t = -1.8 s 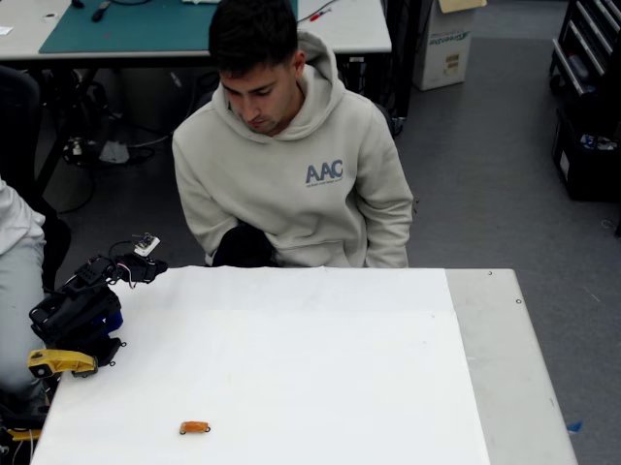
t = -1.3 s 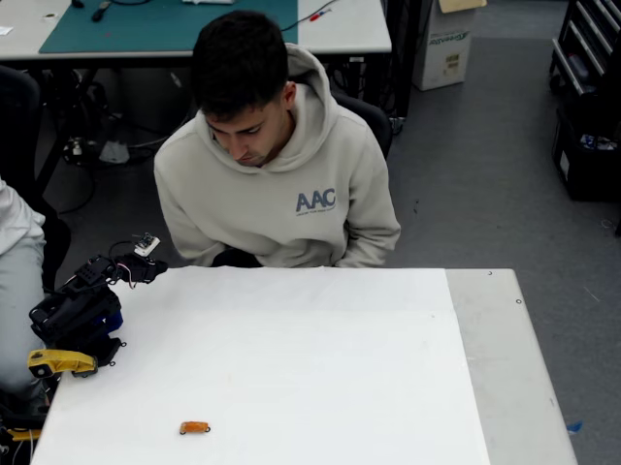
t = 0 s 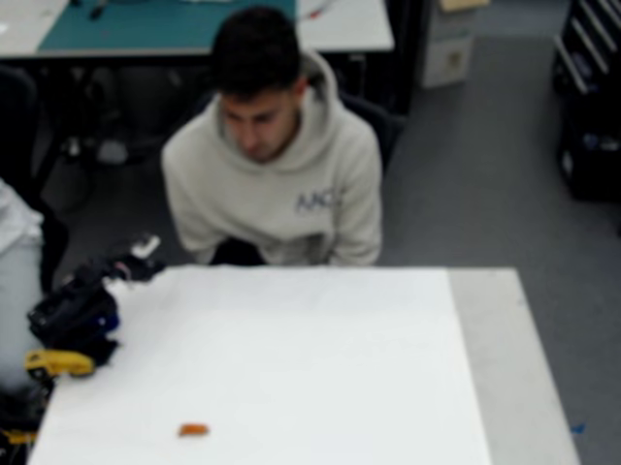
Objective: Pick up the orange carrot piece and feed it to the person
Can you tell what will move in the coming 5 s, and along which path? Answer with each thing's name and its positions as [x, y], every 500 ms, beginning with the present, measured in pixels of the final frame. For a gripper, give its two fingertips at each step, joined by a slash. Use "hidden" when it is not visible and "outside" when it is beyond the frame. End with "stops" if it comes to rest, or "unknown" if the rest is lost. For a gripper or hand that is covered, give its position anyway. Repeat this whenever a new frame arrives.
gripper: [169, 268]/[169, 268] [169, 268]/[169, 268] [169, 269]/[169, 269] [172, 275]/[172, 275] [188, 264]/[188, 264] [214, 286]/[214, 286] [217, 324]/[217, 324] [201, 365]/[201, 365] [189, 409]/[189, 409] [190, 423]/[190, 423] [194, 422]/[188, 434]

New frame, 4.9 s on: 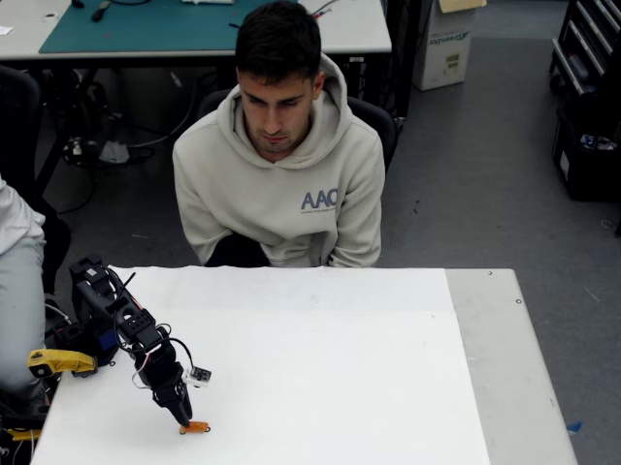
orange carrot piece: [194, 427] [195, 427] [195, 425] [195, 424] [200, 422] [225, 392] [271, 329] [296, 260] [298, 206] [278, 163] [270, 145]
gripper: [194, 422]/[190, 430] [192, 424]/[186, 440] [194, 424]/[189, 439] [194, 427]/[192, 434] [195, 427]/[193, 432] [224, 402]/[224, 407] [275, 329]/[276, 332] [302, 262]/[304, 263] [304, 210]/[305, 206] [279, 156]/[277, 151] [279, 148]/[275, 144]

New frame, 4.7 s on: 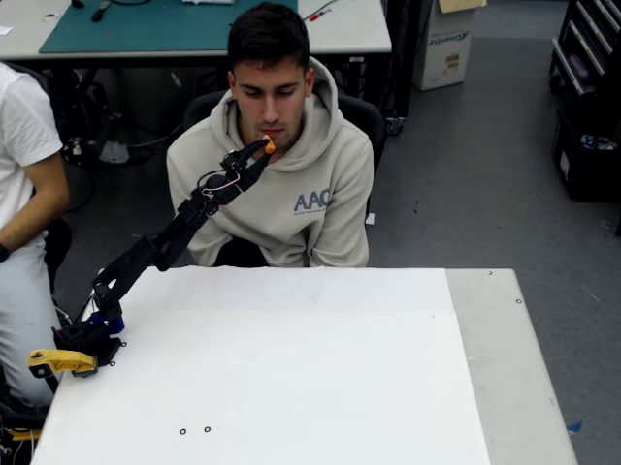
orange carrot piece: [269, 144] [271, 146] [269, 145] [266, 142] [264, 139] [266, 134] stops
gripper: [277, 147]/[273, 143] [278, 148]/[275, 144] [274, 145]/[271, 140] [272, 142]/[268, 138] [275, 145]/[269, 137] [285, 154]/[278, 144] [294, 168]/[294, 168] [307, 201]/[307, 201] [284, 228]/[284, 228] [231, 247]/[231, 247] [192, 264]/[192, 264]

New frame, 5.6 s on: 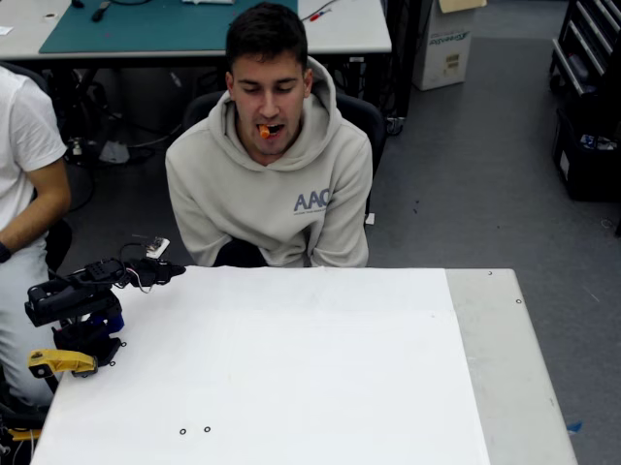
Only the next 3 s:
gripper: [186, 272]/[186, 272] [172, 288]/[172, 288] [166, 295]/[166, 295] stops

